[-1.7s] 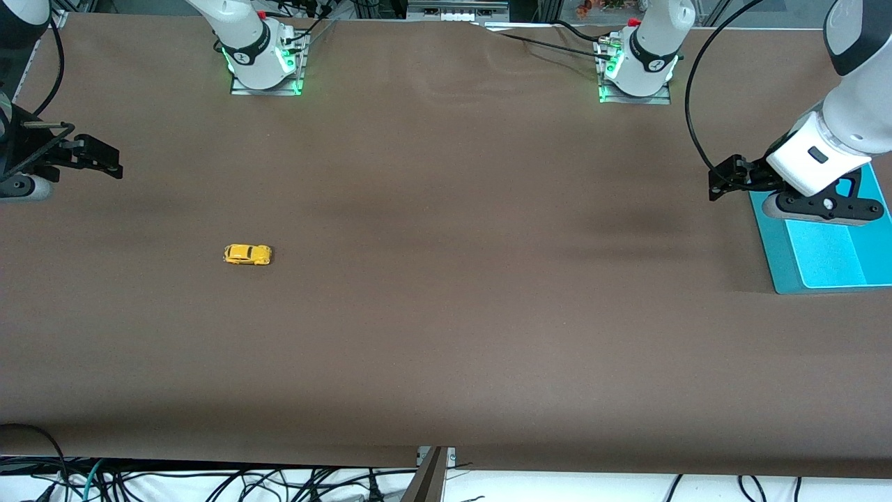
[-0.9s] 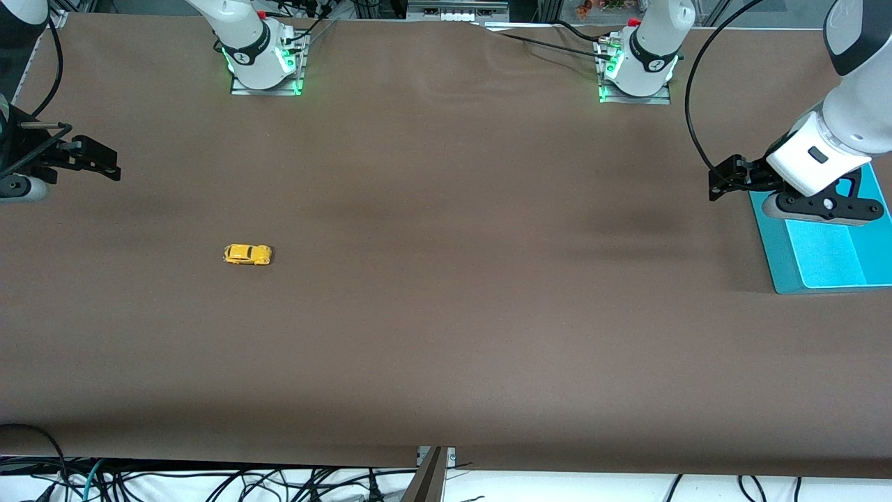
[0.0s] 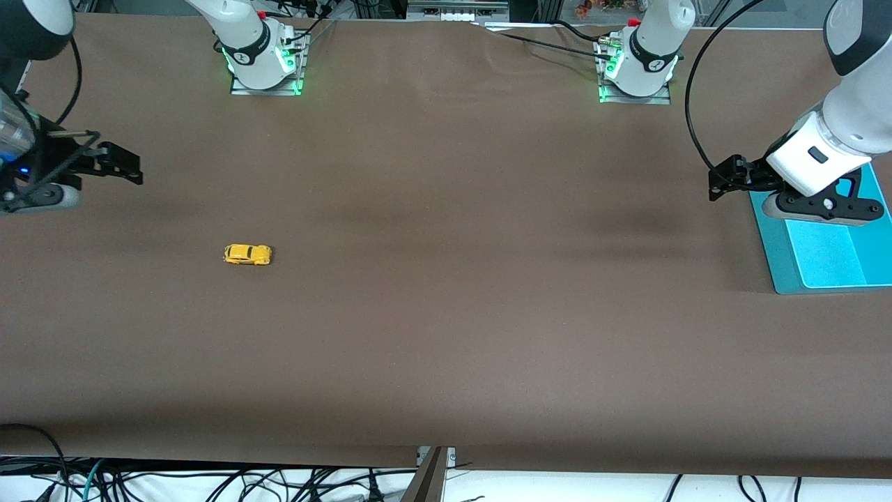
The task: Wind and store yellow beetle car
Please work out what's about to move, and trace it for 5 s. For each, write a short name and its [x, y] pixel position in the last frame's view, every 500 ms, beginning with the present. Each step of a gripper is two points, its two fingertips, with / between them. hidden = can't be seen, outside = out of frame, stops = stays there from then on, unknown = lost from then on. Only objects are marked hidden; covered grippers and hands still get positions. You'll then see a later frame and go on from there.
yellow toy beetle car: [248, 254] [248, 254] [248, 254] [248, 254] [248, 254] [248, 254] [248, 255] [247, 256] [219, 257] [202, 258] [202, 258]
robot's right gripper: [82, 185]/[137, 179] [115, 195]/[165, 179] [161, 241]/[188, 204] [205, 263]/[218, 224] [222, 269]/[229, 233] [232, 270]/[237, 236] [243, 264]/[245, 248] [244, 263]/[245, 249] [219, 264]/[220, 250] [179, 264]/[182, 250] [181, 274]/[185, 250]

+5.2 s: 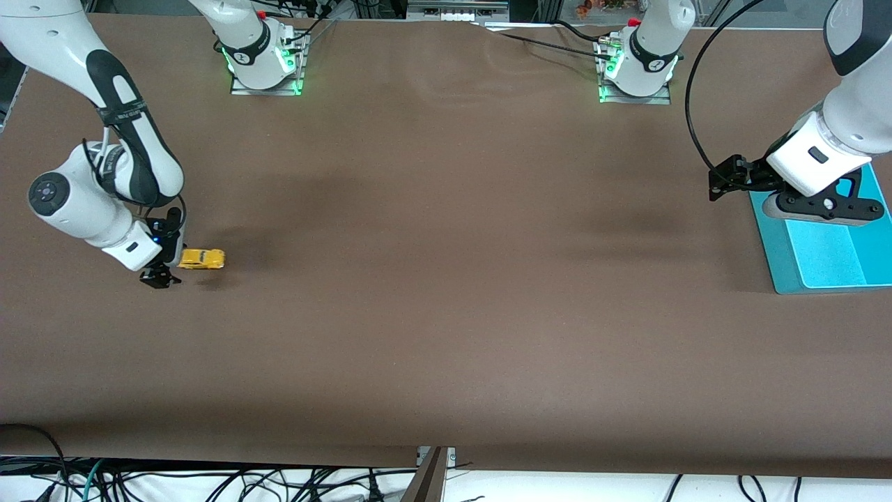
yellow toy beetle car: [202, 258] [329, 258] [519, 256] [659, 250] [730, 246] [739, 245] stops
robot's left gripper: [714, 195]/[767, 200] [714, 195]/[767, 200] [714, 195]/[767, 200] [714, 195]/[767, 200] [713, 193]/[766, 199] [695, 177]/[747, 184] [712, 172]/[760, 190] [746, 175]/[783, 209] [775, 201]/[795, 241] [760, 220]/[771, 257] [750, 224]/[759, 258]
robot's right gripper: [177, 281]/[181, 249] [167, 292]/[172, 256] [152, 298]/[164, 260] [125, 299]/[154, 261] [111, 279]/[151, 254] [101, 228]/[149, 218] [88, 208]/[138, 201] [50, 193]/[107, 187] [57, 185]/[114, 180] stops

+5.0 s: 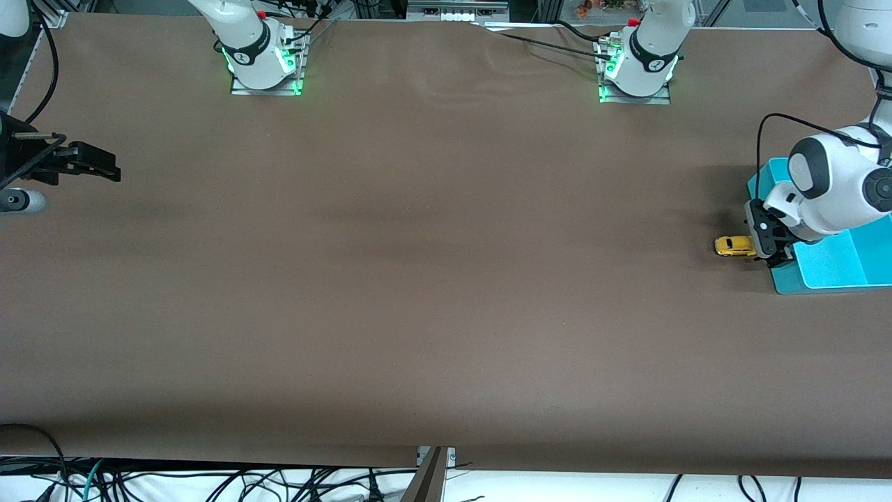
yellow toy beetle car: [739, 245] [739, 245] [740, 245] [760, 233] [799, 220] [840, 218] [808, 225] [806, 227] [806, 227] hidden hidden
robot's left gripper: [749, 223]/[758, 257] [731, 227]/[739, 259] [732, 238]/[736, 255] [719, 232]/[722, 252] [804, 208]/[807, 229] [839, 209]/[843, 228] [805, 217]/[809, 236] [840, 204]/[848, 241] [834, 205]/[848, 250] [730, 208]/[759, 249] [721, 190]/[774, 211]

